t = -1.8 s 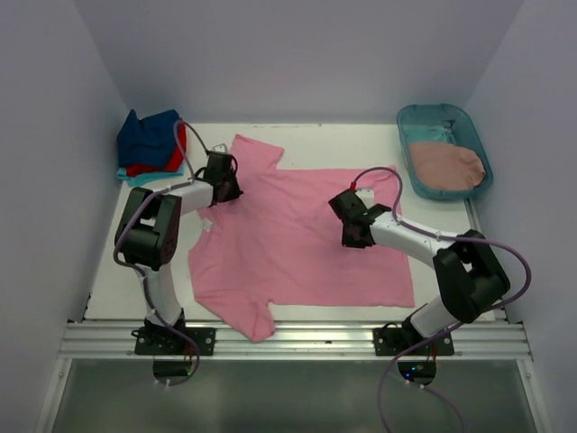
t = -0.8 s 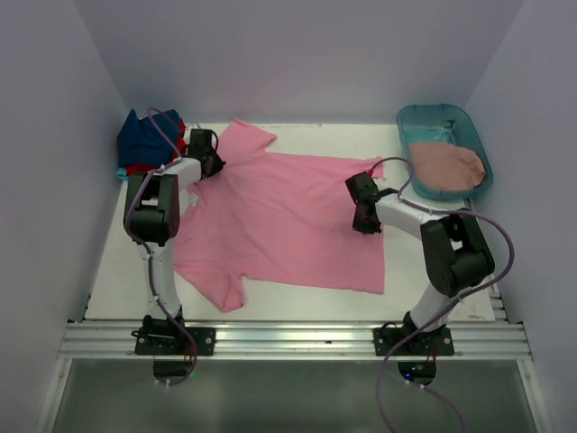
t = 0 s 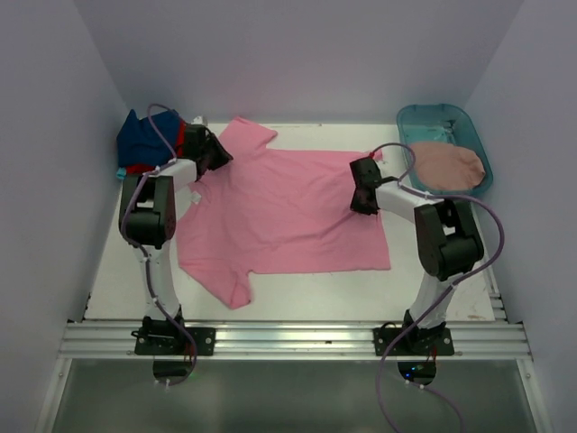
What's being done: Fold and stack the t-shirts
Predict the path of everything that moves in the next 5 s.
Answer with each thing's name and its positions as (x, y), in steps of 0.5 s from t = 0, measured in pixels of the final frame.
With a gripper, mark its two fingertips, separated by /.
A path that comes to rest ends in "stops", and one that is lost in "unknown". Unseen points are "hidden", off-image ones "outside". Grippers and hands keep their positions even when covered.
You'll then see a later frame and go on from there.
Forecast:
robot's left gripper: (230, 157)/(232, 156) (230, 179)/(248, 176) (223, 257)/(242, 254) (230, 270)/(238, 269) (232, 272)/(237, 271) (235, 271)/(235, 271) (235, 271)/(236, 271) (235, 271)/(237, 271) (233, 273)/(233, 273) stops
robot's right gripper: (361, 210)/(361, 210) (357, 201)/(377, 205) (365, 230)/(386, 234) (366, 237)/(386, 242) (366, 239)/(387, 243) (372, 242)/(393, 247) (374, 246)/(395, 251) stops

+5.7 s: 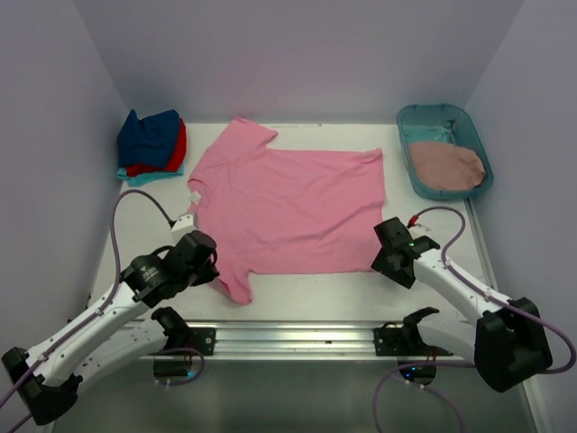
pink t-shirt: (282, 209) (282, 209) (282, 209) (283, 208) (286, 205) (288, 202) (290, 196) stops
robot's left gripper: (215, 268)/(215, 268) (212, 268)/(212, 268) (212, 268)/(212, 268) (211, 269)/(211, 269) (193, 251)/(193, 251) (183, 234)/(183, 234) (194, 197)/(194, 197) (195, 183)/(195, 183) (193, 181)/(193, 181) (193, 180)/(193, 180) (173, 174)/(202, 157)
robot's right gripper: (381, 270)/(399, 280) (383, 267)/(398, 278) (384, 265)/(393, 271) (389, 266)/(389, 266) (401, 251)/(401, 251) (404, 236)/(404, 236) (395, 213)/(395, 213) (399, 212)/(399, 212) (396, 214)/(396, 214) (394, 209)/(394, 209) (384, 191)/(410, 206)

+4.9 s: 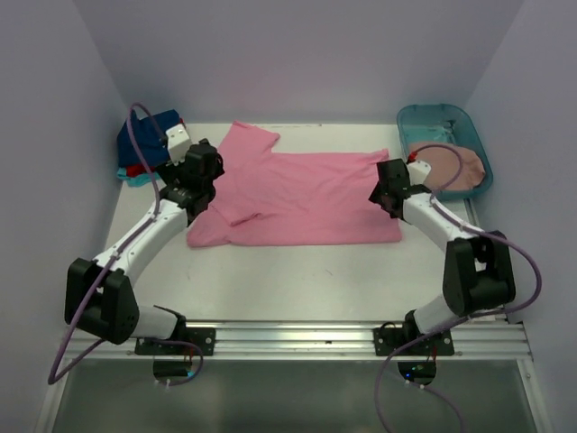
pink t-shirt: (291, 193) (291, 193) (291, 193) (291, 194) (292, 209) (302, 222) (307, 227) stops
robot's left gripper: (177, 177)/(205, 162) (202, 207)/(202, 207) (208, 221)/(208, 221) (211, 231)/(211, 231) (207, 255)/(208, 255) (205, 270)/(210, 268) (210, 250)/(212, 249) (201, 225)/(216, 219) (182, 225)/(200, 216) (180, 228)/(198, 219) (178, 229)/(196, 219)
robot's right gripper: (382, 200)/(407, 213) (386, 210)/(386, 210) (369, 235)/(369, 235) (367, 235)/(367, 235) (373, 251)/(373, 251) (388, 272)/(388, 272) (366, 259)/(375, 260) (267, 246)/(281, 240) (238, 259)/(250, 249) (243, 261)/(252, 253) (246, 256)/(246, 256)

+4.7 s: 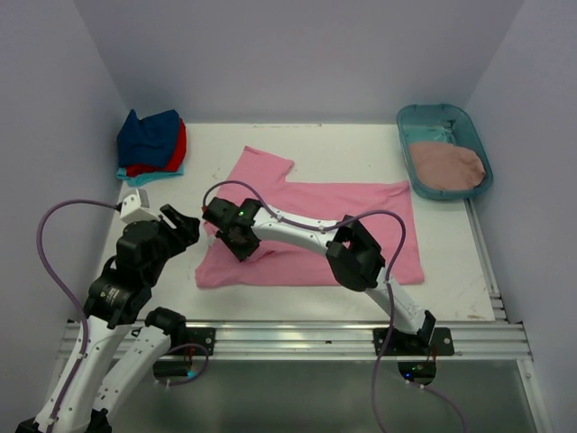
robot's left gripper: (178, 229)/(197, 219) (178, 229)/(197, 220) (179, 231)/(198, 221) (183, 234)/(201, 225) (186, 237)/(204, 228) (210, 228)/(229, 221) (247, 138)/(265, 133) (242, 144)/(260, 141) (240, 147)/(258, 145) (245, 148)/(246, 147) (245, 148)/(245, 148)
robot's right gripper: (244, 258)/(248, 255) (249, 253)/(249, 253) (264, 227)/(264, 227) (273, 213)/(273, 213) (275, 215)/(284, 212) (302, 197)/(321, 194) (330, 213)/(353, 211) (340, 225)/(365, 222) (340, 226)/(365, 224) (343, 226)/(366, 225) (356, 218)/(384, 219)

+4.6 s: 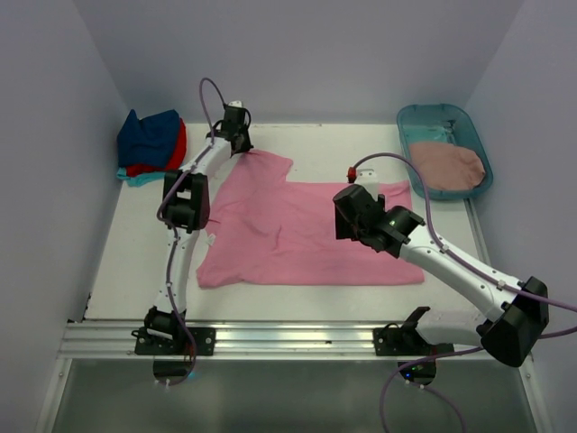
pink t-shirt: (307, 227) (306, 227) (302, 227) (299, 226) (298, 225) (298, 225) (298, 225) (298, 224) (298, 228) (298, 235) (300, 240)
robot's left gripper: (245, 147)/(245, 147) (243, 150)/(243, 150) (225, 157)/(225, 157) (203, 158)/(203, 158) (205, 158)/(205, 158) (206, 158)/(206, 158) (206, 158)/(206, 158) (207, 154)/(207, 154) (200, 156)/(200, 156) (191, 187)/(191, 187) (195, 227)/(195, 227)
robot's right gripper: (344, 226)/(367, 225) (363, 211)/(390, 214) (365, 181)/(389, 187) (364, 167)/(386, 172) (365, 166)/(384, 170) (377, 165)/(391, 168) (386, 167)/(386, 167) (387, 166)/(387, 166) (397, 164)/(397, 164) (401, 195)/(401, 195) (407, 200)/(407, 200)

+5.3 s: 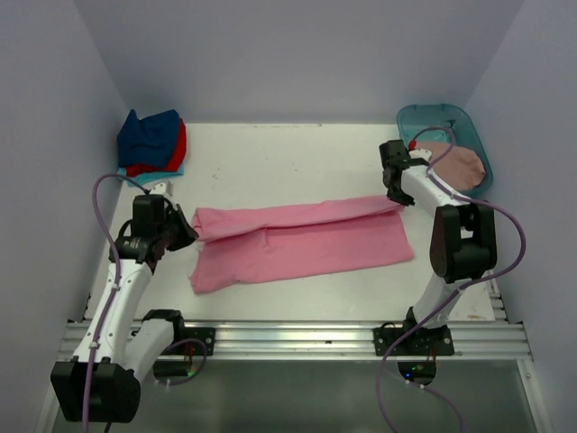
pink t-shirt: (300, 242) (300, 243) (300, 243) (300, 243) (302, 237) (298, 234) (292, 240) (287, 246) (285, 241) stops
robot's left gripper: (196, 234)/(196, 234) (194, 243)/(198, 241) (186, 232)/(202, 224) (229, 232)/(229, 232) (231, 250)/(231, 250) (231, 210)/(231, 210) (256, 172)/(256, 172) (281, 168)/(281, 168) (248, 133)/(266, 129) (236, 212)/(256, 209) (220, 239)/(239, 239)
robot's right gripper: (408, 204)/(408, 204) (407, 209)/(410, 210) (400, 201)/(400, 201) (363, 220)/(363, 220) (363, 221)/(363, 221) (355, 241)/(355, 241) (321, 288)/(321, 288) (301, 319)/(301, 319) (288, 296)/(314, 287) (303, 193)/(329, 191) (276, 168)/(293, 167)

